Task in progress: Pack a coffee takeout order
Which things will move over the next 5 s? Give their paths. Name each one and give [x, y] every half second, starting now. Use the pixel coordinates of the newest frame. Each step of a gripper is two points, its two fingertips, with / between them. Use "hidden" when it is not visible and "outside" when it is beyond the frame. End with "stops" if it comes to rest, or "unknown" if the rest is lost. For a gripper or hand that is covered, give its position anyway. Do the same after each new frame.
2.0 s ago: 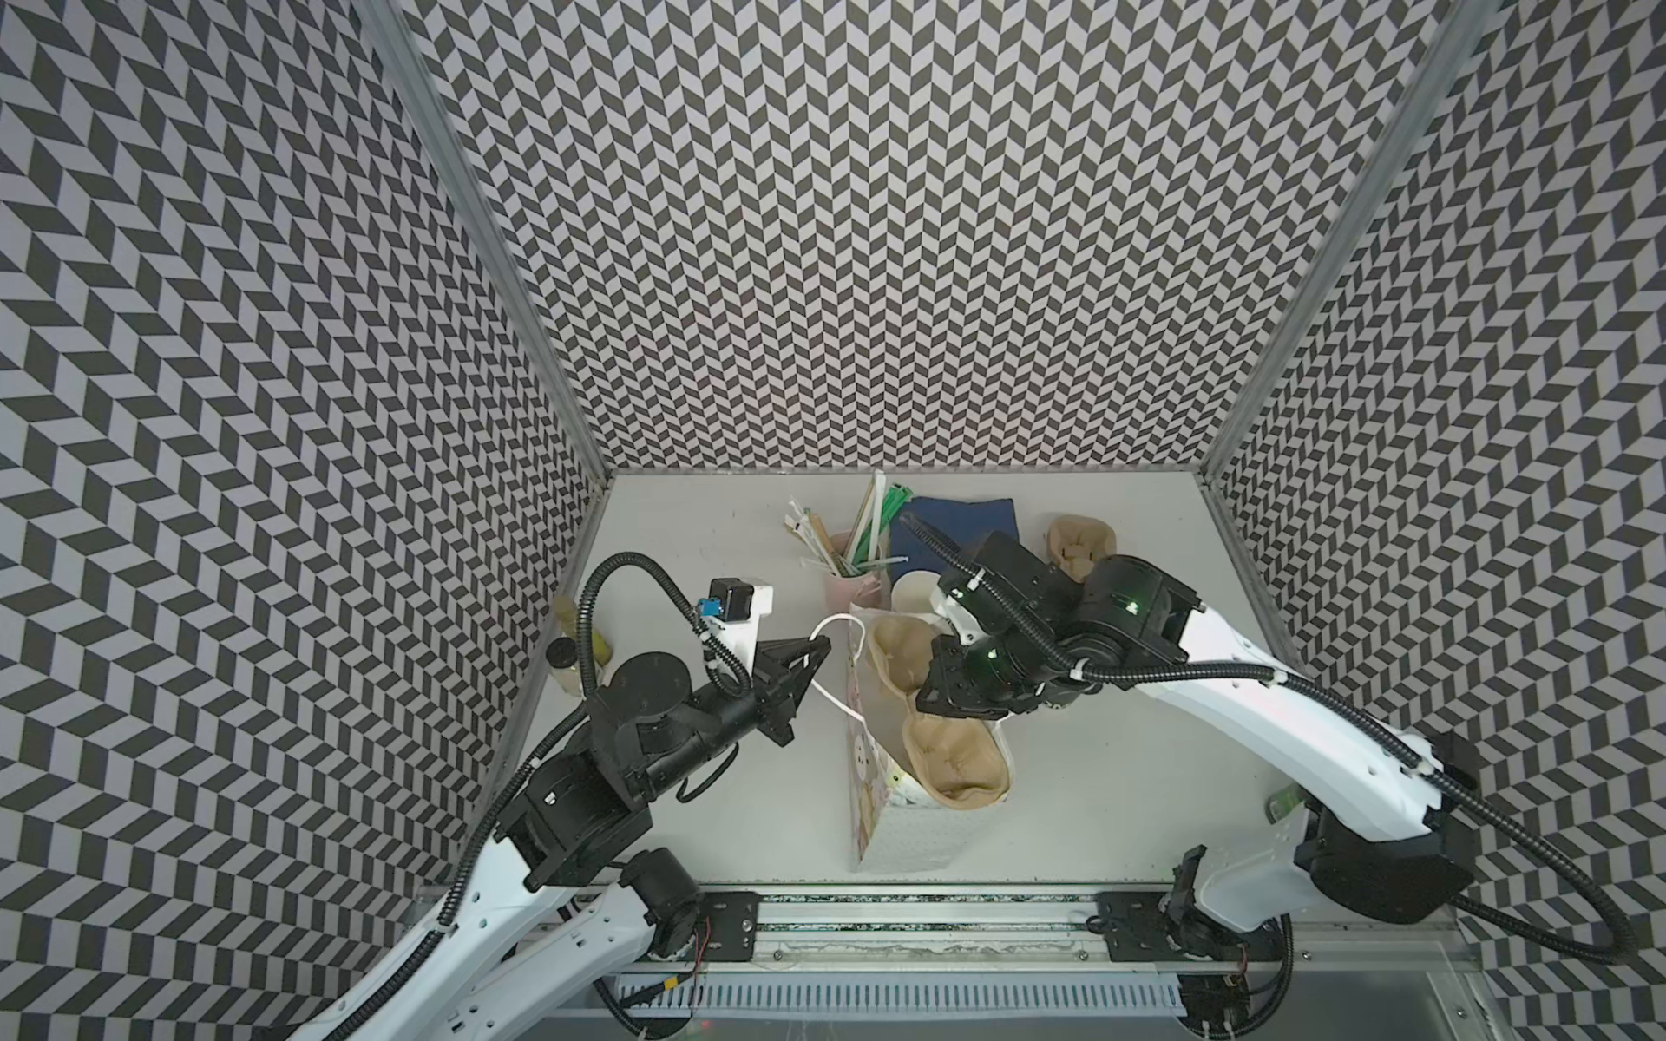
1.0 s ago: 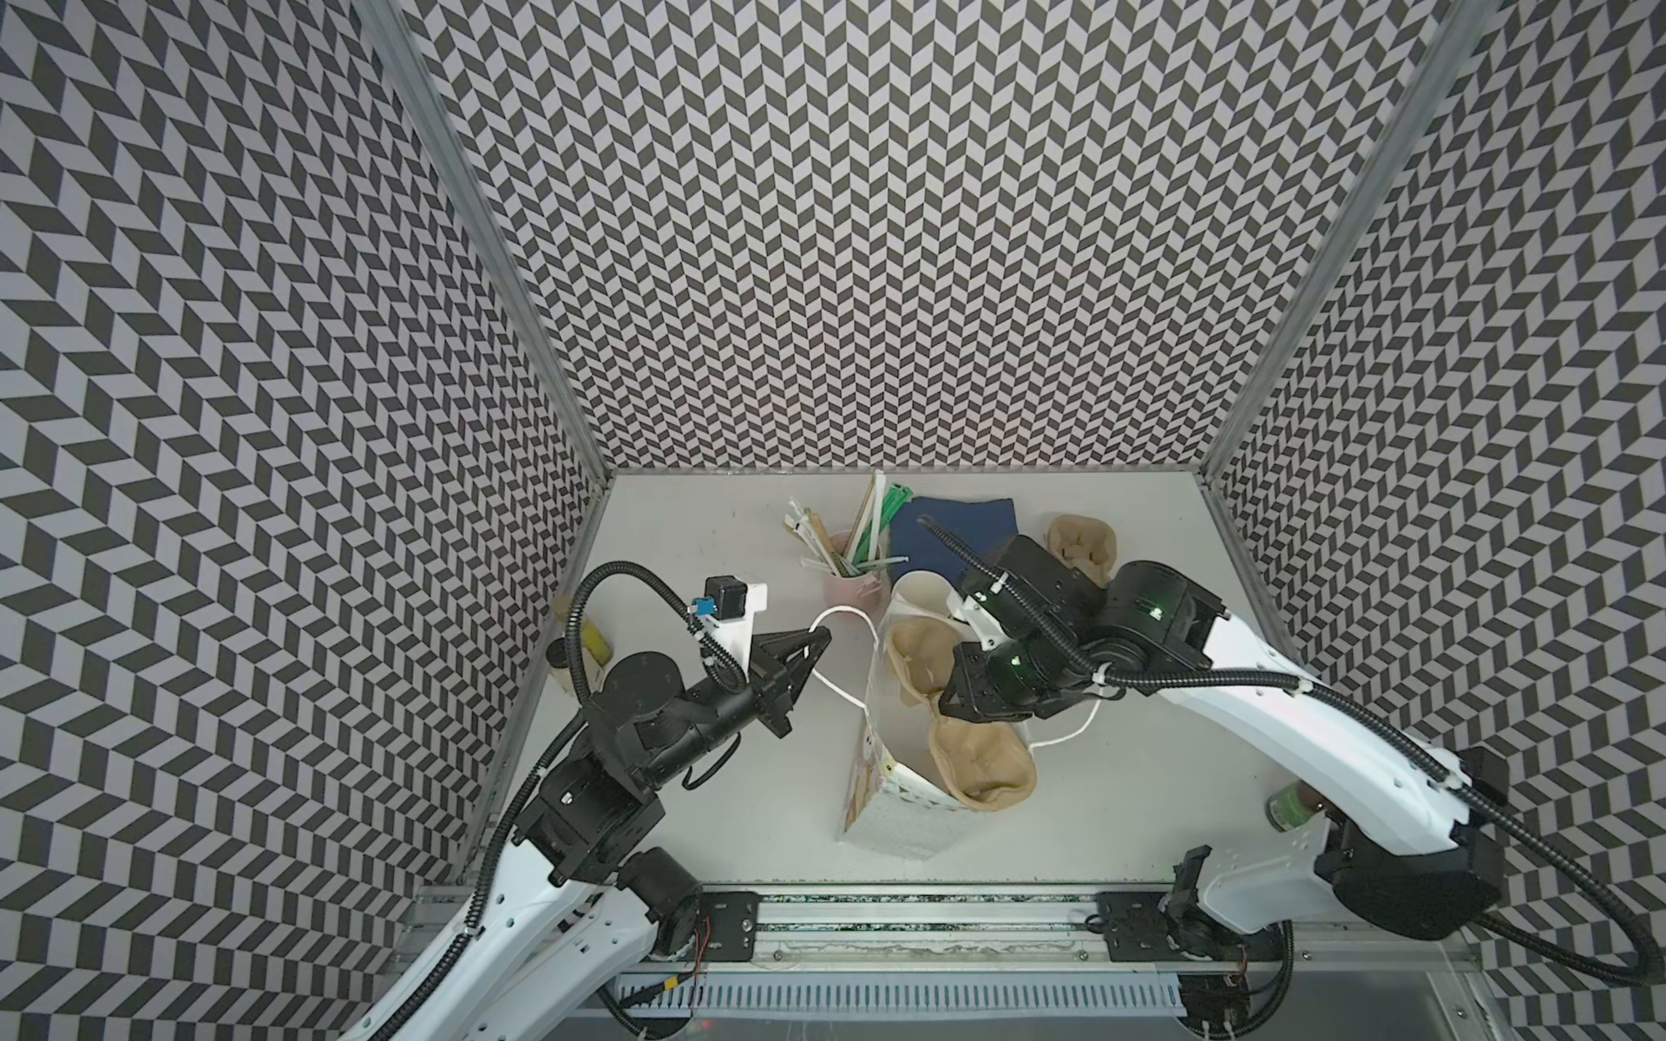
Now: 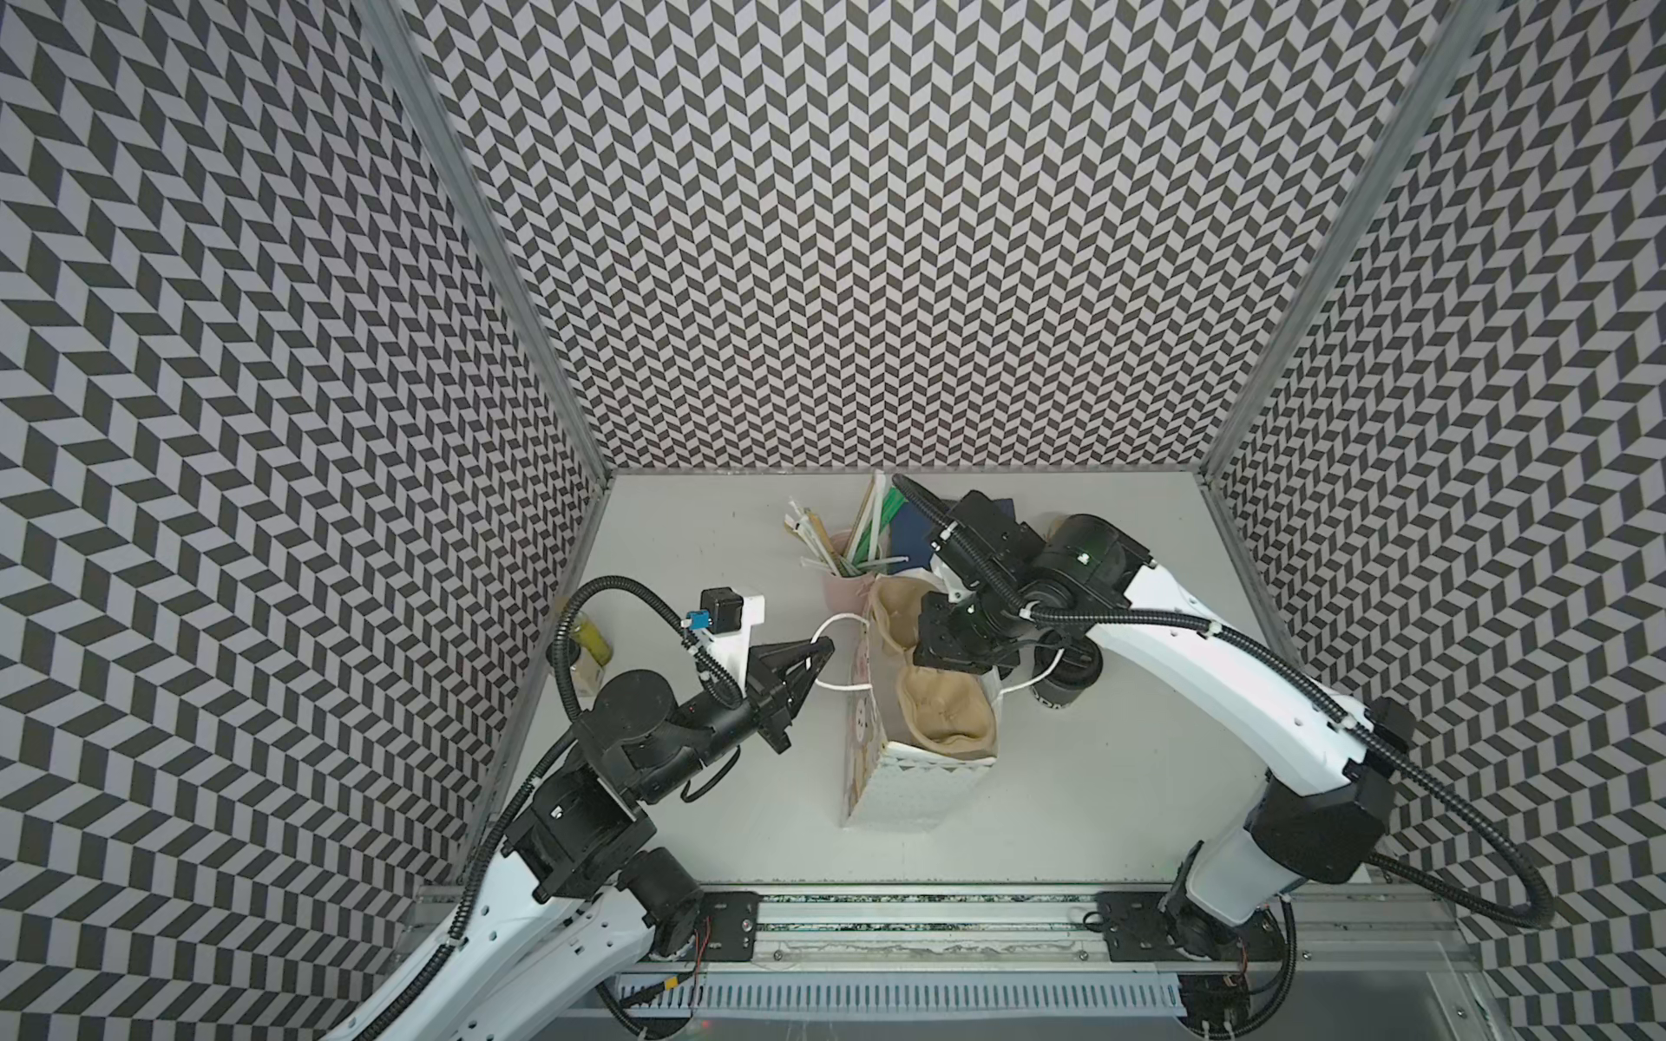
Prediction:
brown pulp cup carrier: [934, 669] [936, 675] [937, 681] [933, 694] [928, 705] [925, 710] [922, 715] [912, 719] stops
right gripper: [916, 653]/[921, 664] [918, 661]/[923, 671] [917, 671]/[922, 681] [909, 684]/[914, 694] [902, 696]/[908, 706] [900, 703]/[906, 713] [898, 710]/[904, 720] [892, 709]/[903, 721] [871, 680]/[890, 696] [867, 617]/[886, 650] [939, 655]/[970, 712]

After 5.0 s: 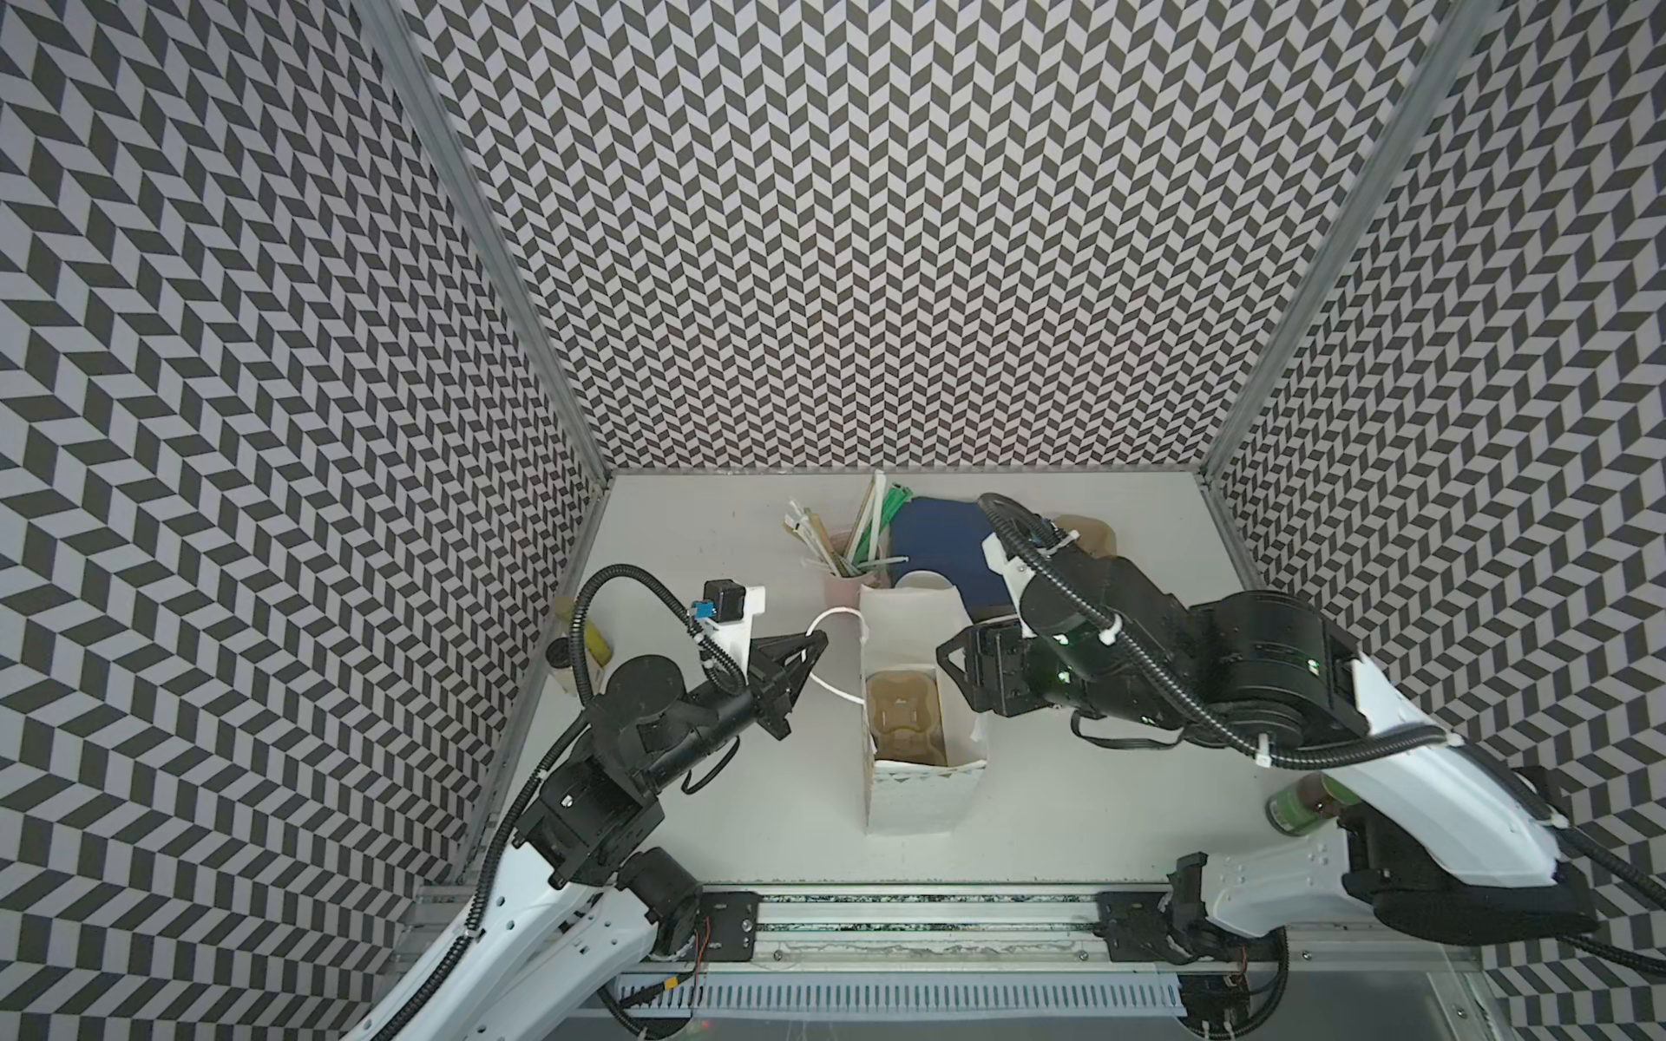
left gripper: [823, 632]/[828, 638] [823, 632]/[828, 638] [819, 630]/[825, 638] [814, 625]/[824, 637] [806, 621]/[822, 634] [800, 619]/[819, 631] [791, 616]/[816, 630] [766, 607]/[805, 628] [736, 601]/[788, 623] stops
right gripper: [937, 651]/[968, 708] [958, 718]/[987, 770] [969, 708]/[991, 759] [972, 696]/[986, 738] [964, 676]/[977, 708] [959, 652]/[973, 680] [968, 633]/[984, 669] [1012, 603]/[1025, 649] [1063, 585]/[1068, 629] [1058, 594]/[1063, 639] [1042, 622]/[1047, 668]

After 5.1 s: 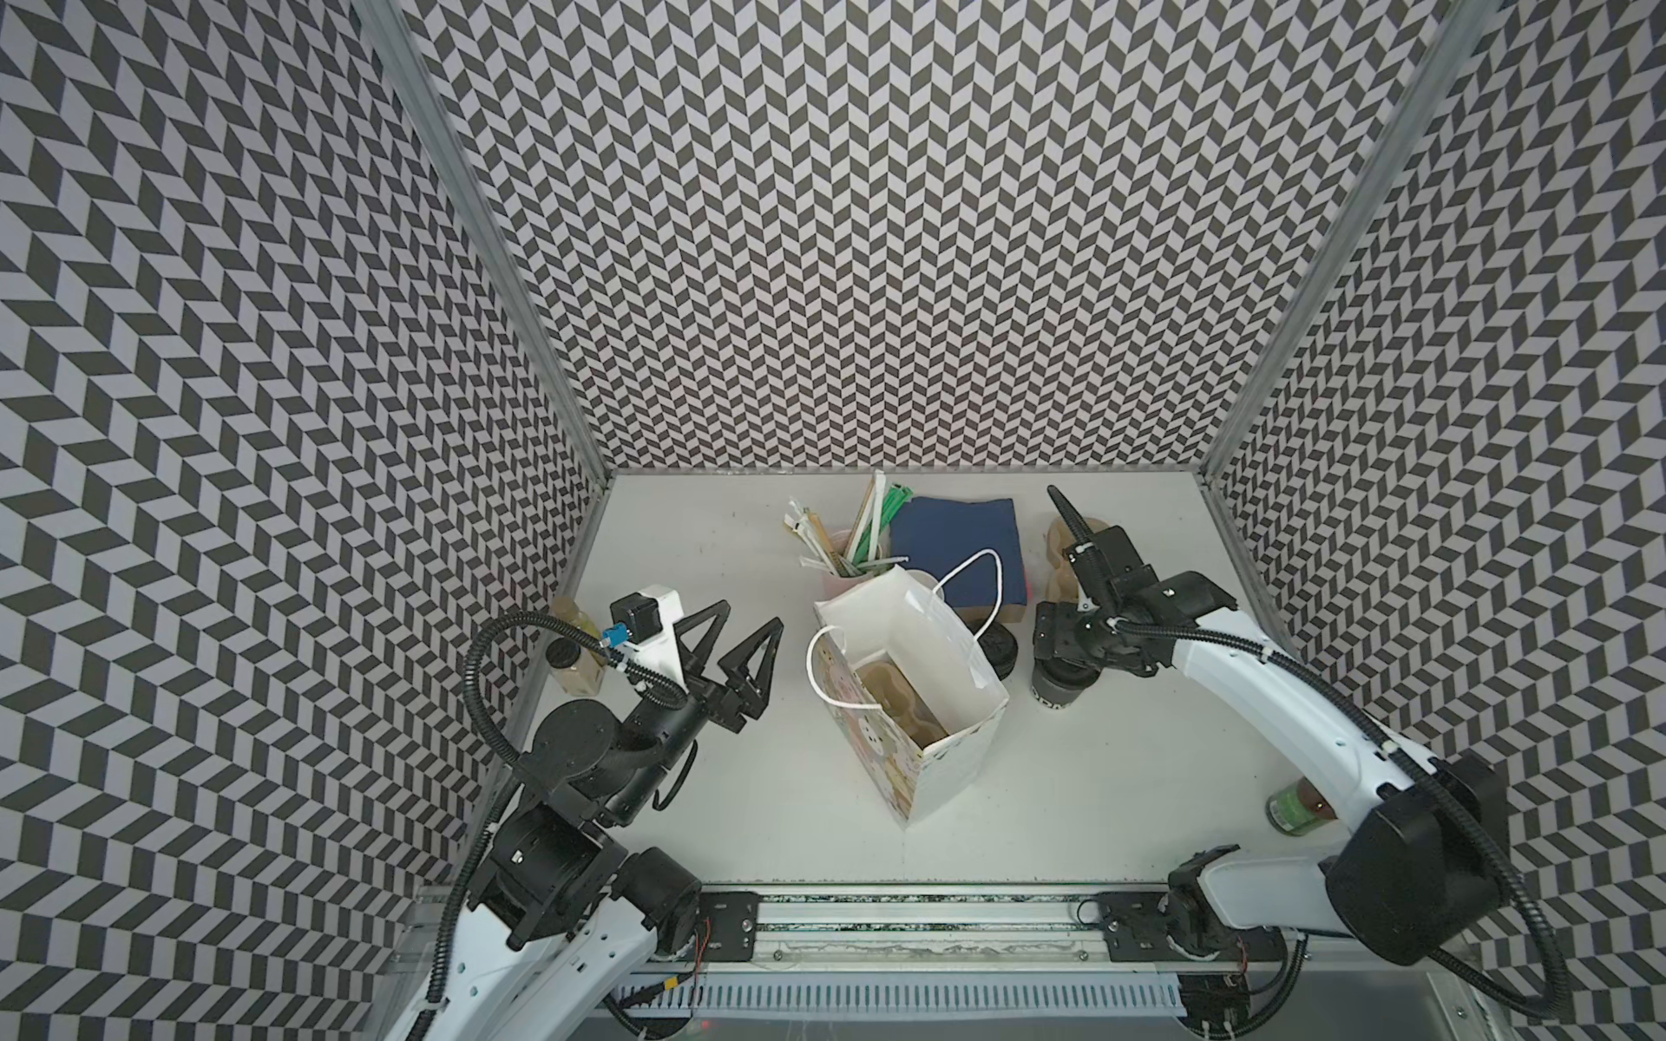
black lidded coffee cup: [1065, 666] [1065, 666] [1065, 666] [1065, 666] [1065, 666] [1065, 666] [1070, 651] [1081, 580] [1080, 561] [1019, 582] [971, 614]
right gripper: [1039, 627]/[1044, 674] [1041, 631]/[1047, 677] [1042, 634]/[1050, 678] [1045, 638]/[1052, 683] [1046, 640]/[1055, 684] [1046, 640]/[1057, 684] [1057, 627]/[1067, 671] [1082, 552]/[1083, 610] [1098, 534]/[1096, 595] [1040, 551]/[1045, 611] [966, 586]/[987, 645]

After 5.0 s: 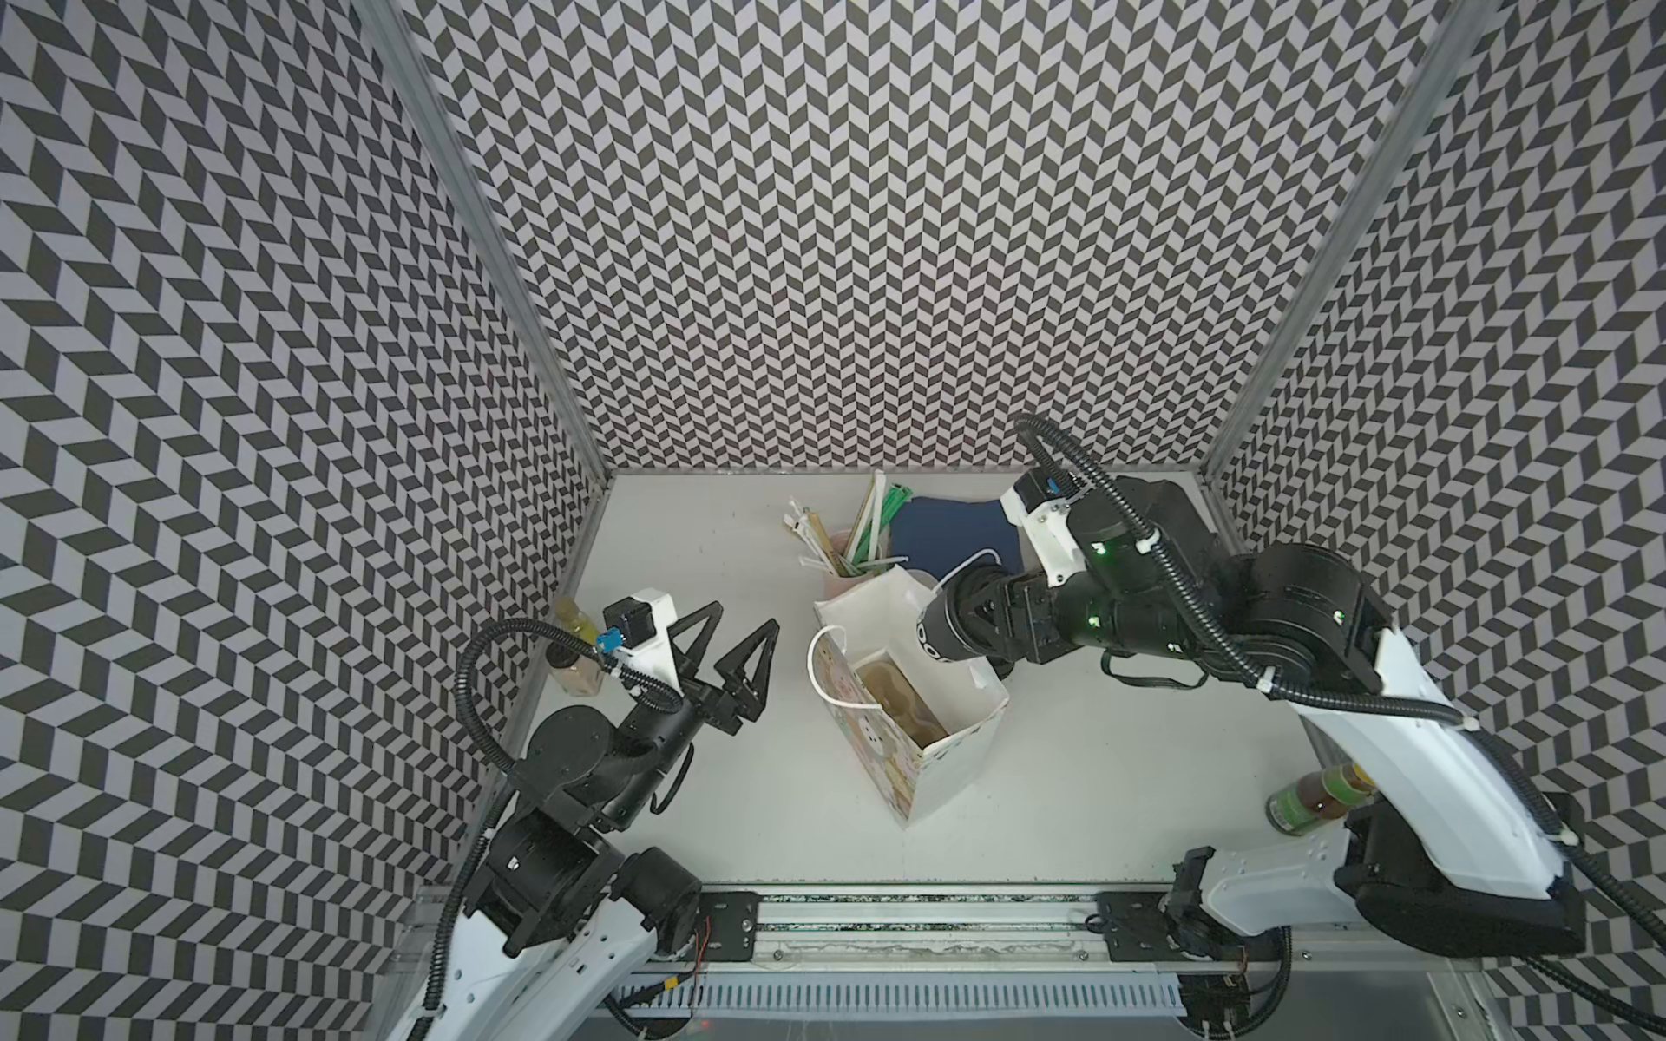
black lidded coffee cup: [971, 614] [947, 653] [934, 680] [924, 692] [921, 697] [919, 703] stops
right gripper: [966, 586]/[987, 645] [931, 629]/[960, 684] [912, 661]/[945, 707] [901, 674]/[934, 718] [898, 679]/[932, 721] [895, 684]/[929, 726] stops

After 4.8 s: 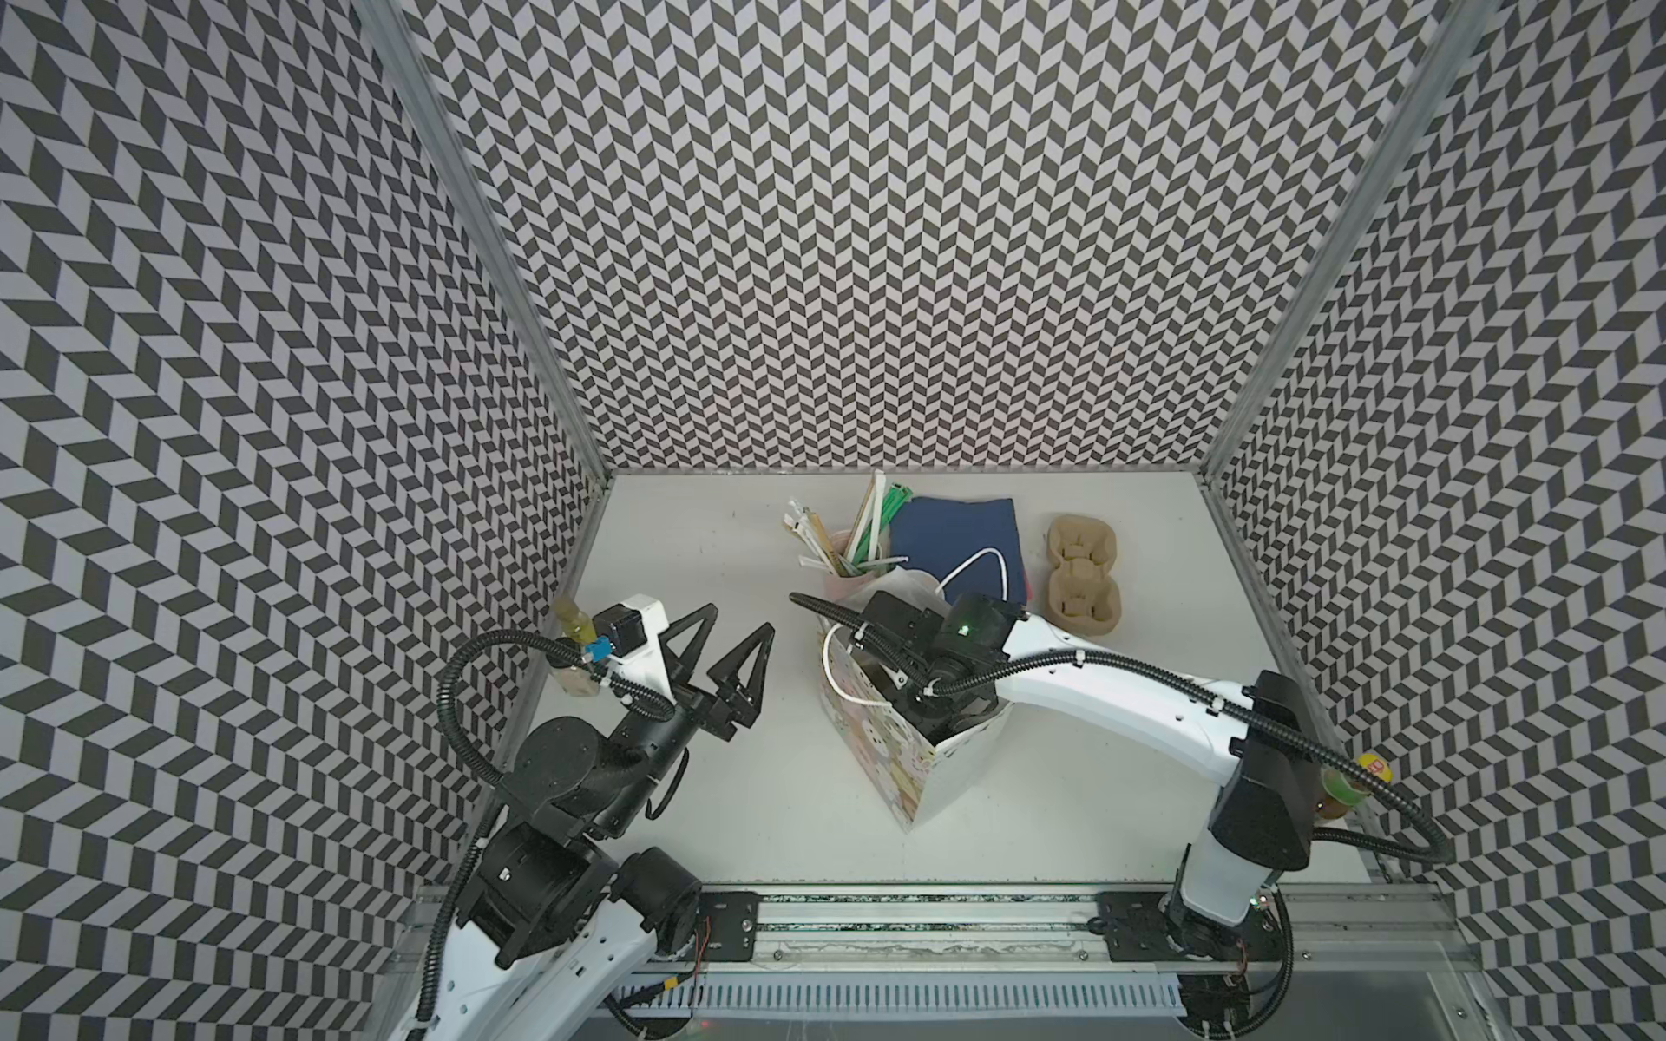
black lidded coffee cup: [916, 710] [916, 712] [916, 713] [916, 712] [916, 710] [913, 700] [911, 684] [922, 669] [925, 685] [926, 711] [928, 721]
right gripper: [895, 692]/[929, 731] [894, 692]/[928, 731] [892, 692]/[926, 731] [891, 691]/[925, 730] [890, 690]/[924, 729] [887, 681]/[921, 721] [885, 665]/[922, 710] [900, 647]/[935, 697] [901, 664]/[937, 711] [901, 692]/[936, 733] [905, 703]/[938, 742]

